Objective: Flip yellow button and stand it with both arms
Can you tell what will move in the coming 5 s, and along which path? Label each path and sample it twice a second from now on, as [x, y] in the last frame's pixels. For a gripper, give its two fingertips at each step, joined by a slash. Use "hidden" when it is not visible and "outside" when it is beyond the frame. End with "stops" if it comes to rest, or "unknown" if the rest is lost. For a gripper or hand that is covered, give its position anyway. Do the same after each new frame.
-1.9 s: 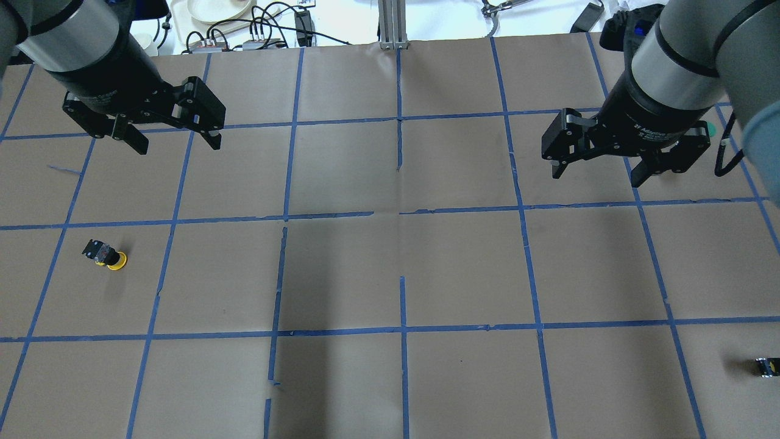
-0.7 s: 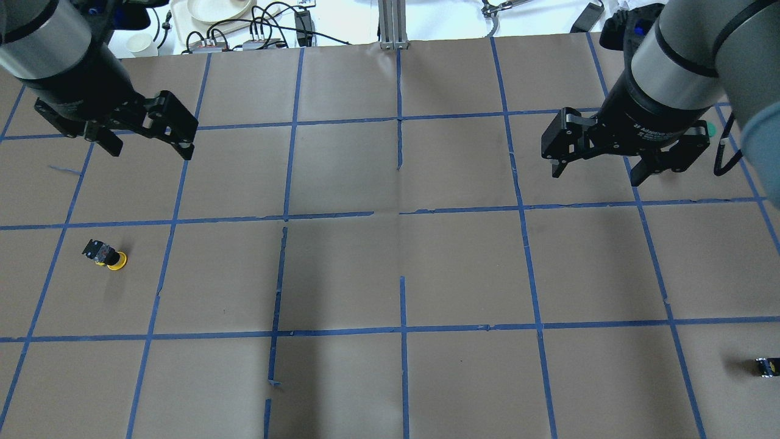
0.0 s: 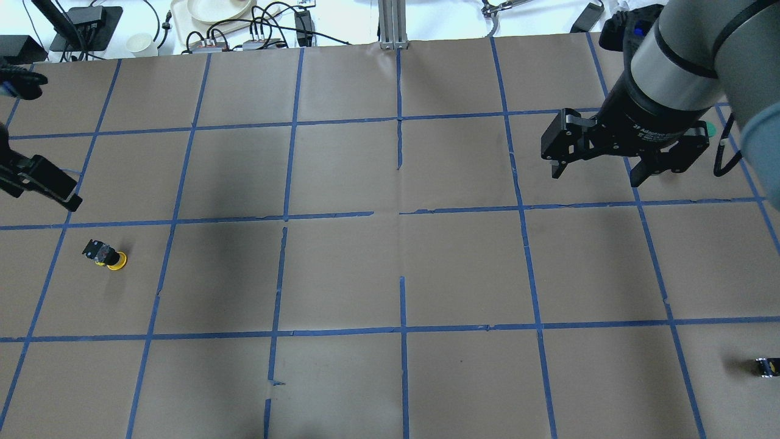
robot's left gripper: [24, 193]/[77, 205] [24, 219]/[68, 238] [51, 235]/[87, 253] [63, 233]/[96, 249] [66, 244]/[100, 260] [73, 247]/[107, 261] [76, 246]/[110, 259] [77, 242]/[113, 253] [81, 246]/[114, 256] [91, 253]/[106, 258] [92, 247]/[106, 251]
robot's right gripper: [559, 173]/[631, 181] [559, 173]/[632, 181] [559, 174]/[632, 182] [559, 174]/[632, 182] [560, 174]/[632, 182] [559, 174]/[632, 182] [559, 173]/[631, 182] [567, 176]/[639, 186] [572, 184]/[647, 196] [539, 167]/[604, 203] [524, 161]/[582, 207]

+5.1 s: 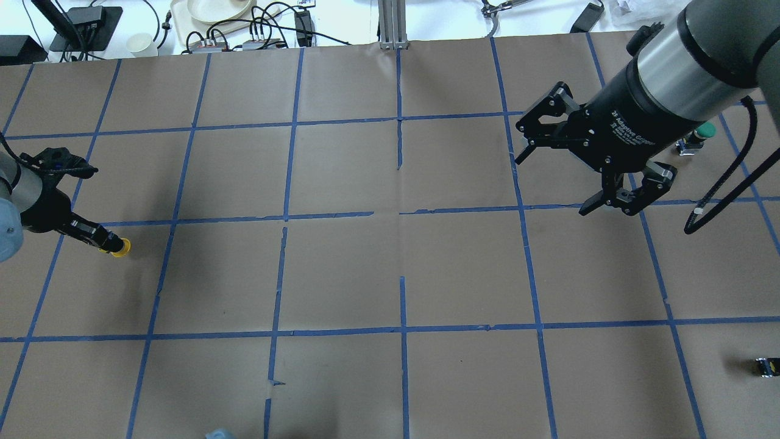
yellow push button with black body: [112, 244] [182, 208] [251, 189] [302, 168] [357, 123] [370, 96] [373, 88] [373, 82] [374, 78] stops
robot's left gripper: [96, 240]/[109, 244] [162, 205]/[174, 208] [235, 194]/[246, 192] [290, 175]/[297, 164] [342, 135]/[348, 117] [357, 110]/[363, 89] [360, 98]/[364, 76] stops
robot's right gripper: [523, 162]/[582, 208] [512, 157]/[568, 206] [505, 148]/[557, 201] [495, 134]/[540, 193] [456, 94]/[487, 168] [431, 63]/[452, 147] [418, 44]/[433, 131] [412, 31]/[424, 116] [409, 40]/[419, 116] [405, 42]/[413, 108] [402, 51]/[408, 99]

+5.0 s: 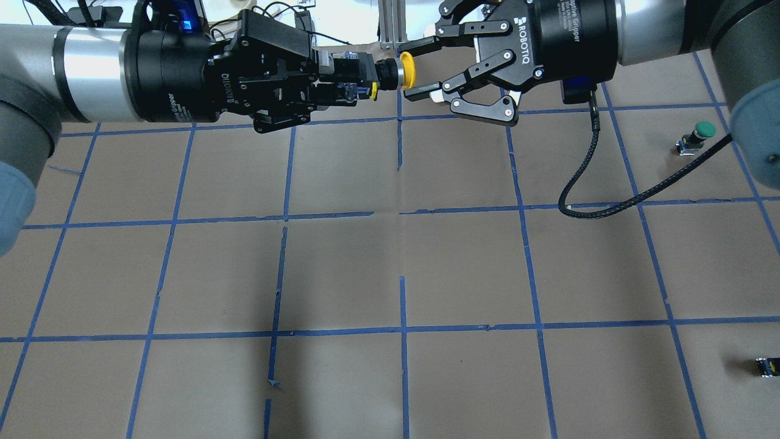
yellow push button with black body: [374, 76] [374, 76] [373, 76] [459, 59] [539, 117] [642, 175] [709, 205] [740, 217] [748, 219] [745, 222] [735, 229]
robot's left gripper: [360, 93]/[364, 72] [360, 95]/[364, 73] [350, 113]/[361, 54] [350, 117]/[362, 56] [340, 142]/[361, 88] [310, 168]/[343, 132] [242, 167]/[292, 152] [198, 155]/[259, 142] [212, 147]/[272, 130] [178, 139]/[242, 128] [151, 145]/[219, 137]
robot's right gripper: [402, 51]/[408, 99] [402, 57]/[405, 94] [404, 55]/[408, 93] [484, 36]/[486, 71] [555, 91]/[567, 118] [653, 154]/[677, 167] [719, 184]/[745, 186] [742, 200]/[765, 196] [755, 206]/[775, 200] [751, 211]/[771, 207] [742, 218]/[763, 214]

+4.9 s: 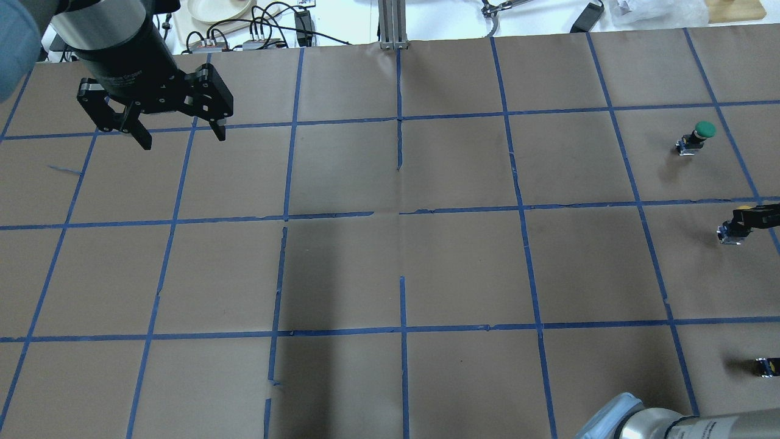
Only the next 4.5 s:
robot's left gripper: [153, 145]/[220, 136] [157, 144]/[224, 134] [162, 142]/[228, 130] [166, 141]/[231, 128] [172, 140]/[237, 126] [169, 140]/[234, 125] [164, 145]/[230, 130] [162, 147]/[228, 132] stops
robot's right gripper: [743, 216]/[764, 212] [737, 225]/[756, 222] [735, 227]/[755, 224] [736, 231]/[776, 226] [760, 229]/outside [755, 187]/outside [679, 163]/[745, 173] [601, 160]/[675, 168] [569, 173]/[647, 179] [567, 173]/[643, 180]

